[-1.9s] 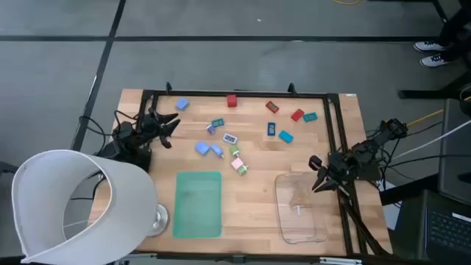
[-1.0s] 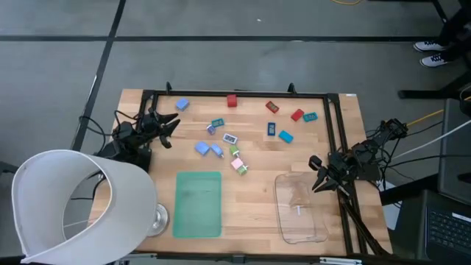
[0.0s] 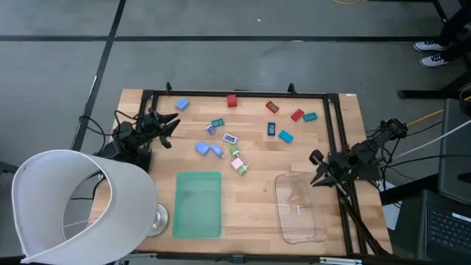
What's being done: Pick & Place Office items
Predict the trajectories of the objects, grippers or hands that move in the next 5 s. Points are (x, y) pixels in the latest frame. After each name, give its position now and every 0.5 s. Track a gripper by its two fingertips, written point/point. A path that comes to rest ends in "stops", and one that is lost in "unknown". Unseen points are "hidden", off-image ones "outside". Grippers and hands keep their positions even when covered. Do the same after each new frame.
robot's left gripper: (179, 114)/(181, 119) (179, 114)/(181, 119) (176, 111)/(178, 115) (168, 105)/(168, 110) (167, 106)/(166, 109) (173, 111)/(171, 112) (171, 111)/(169, 113) (182, 101)/(183, 106) (187, 92)/(190, 98) (192, 93)/(198, 103) (196, 96)/(202, 105)
robot's right gripper: (313, 185)/(311, 182) (320, 145)/(319, 143) (319, 127)/(317, 126) (321, 118)/(320, 118) (322, 116)/(321, 116) (319, 119)/(318, 119) (323, 120)/(321, 120) (308, 93)/(309, 91) (301, 89)/(306, 87) (281, 116)/(290, 109) (278, 132)/(286, 124)

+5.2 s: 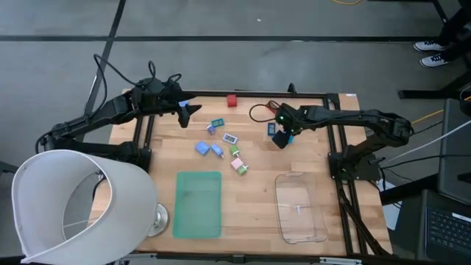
teal pencil sharpener: (286, 137) (286, 137) (286, 137) (286, 137) (285, 137) (285, 137) hidden hidden hidden (302, 196) (298, 199)
robot's left gripper: (197, 96)/(202, 106) (197, 97)/(203, 106) (197, 97)/(203, 105) (198, 90)/(204, 98) (198, 90)/(204, 98) (197, 91)/(204, 99) (198, 89)/(204, 97) stops
robot's right gripper: (278, 137)/(285, 129) (281, 140)/(287, 132) (281, 130)/(288, 122) (280, 133)/(287, 125) (283, 142)/(288, 132) (284, 143)/(287, 136) (276, 139)/(279, 135) (268, 142)/(268, 138) (295, 188)/(295, 184) (304, 200)/(308, 194) (284, 195)/(290, 187)

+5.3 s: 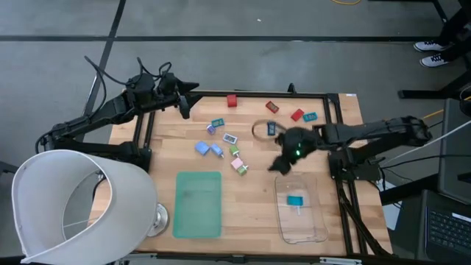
dark blue pencil sharpener: (272, 129) (272, 129) (272, 129) (272, 129) (272, 129) (270, 129) (257, 120) (259, 125) (277, 152) (291, 183) (291, 190)
robot's right gripper: (267, 169)/(272, 162) (260, 127)/(270, 128) (261, 125)/(273, 124) (265, 123)/(276, 122) (266, 131)/(277, 130) (268, 133)/(274, 132) (255, 122)/(260, 121) (240, 111)/(243, 109) (276, 159)/(277, 155) (291, 193)/(295, 190) (288, 195)/(298, 190)

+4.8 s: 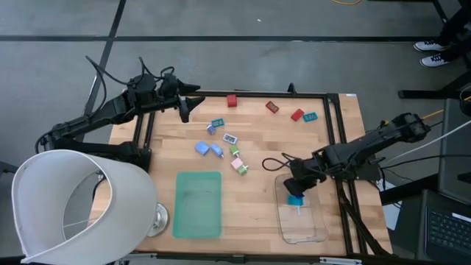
robot's right gripper: (293, 193)/(298, 191) (276, 187)/(284, 183) (263, 126)/(268, 124) (276, 107)/(281, 105) (277, 113)/(287, 105) (268, 112)/(277, 103) (271, 104)/(280, 96) (269, 103)/(279, 95) (270, 95)/(279, 88) (279, 101)/(289, 92) (268, 101)/(277, 96)

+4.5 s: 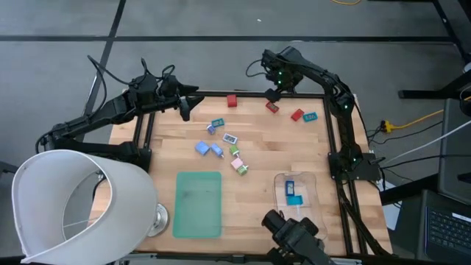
teal pencil sharpener: (294, 200) (294, 200) (294, 200) (294, 200) (294, 200) (294, 200) (294, 200) (294, 195) (293, 191) (292, 188) (291, 186)
dark blue pencil sharpener: (290, 188) (290, 188) (290, 188) (290, 188) (290, 188) (290, 188) (290, 188) (289, 183) (288, 180) (287, 177) (287, 174)
clear plastic tray: (300, 207) (300, 207) (300, 207) (300, 207) (300, 207) (300, 207) (300, 206) (298, 200) (297, 196) (296, 193) (295, 191)
robot's right gripper: (279, 101)/(289, 92) (268, 101)/(277, 96) (272, 103)/(281, 98) (268, 115)/(276, 109) (255, 121)/(264, 117) (264, 113)/(275, 113) (272, 110)/(282, 110) (274, 110)/(284, 107) (275, 111)/(283, 106) (273, 115)/(280, 108) (272, 110)/(278, 103)

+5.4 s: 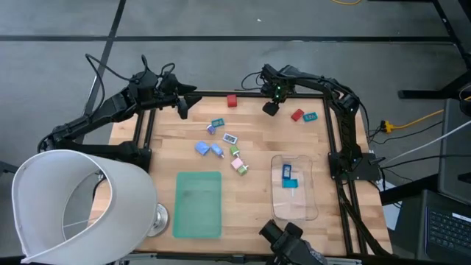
robot's left gripper: (197, 88)/(203, 96) (196, 90)/(202, 98) (196, 90)/(202, 98) (195, 90)/(201, 98) (195, 90)/(201, 98) (195, 90)/(201, 98) (194, 88)/(200, 96) (197, 90)/(203, 99) (221, 128)/(220, 139) (232, 132)/(229, 144) (232, 130)/(229, 141)
robot's right gripper: (272, 111)/(277, 103) (272, 114)/(276, 106) (272, 117)/(275, 112) (268, 108)/(270, 105) (264, 100)/(266, 98) (282, 121)/(294, 116) (286, 119)/(298, 113) (294, 148)/(305, 144) (276, 130)/(285, 131) (278, 122)/(286, 122) (276, 123)/(282, 122)

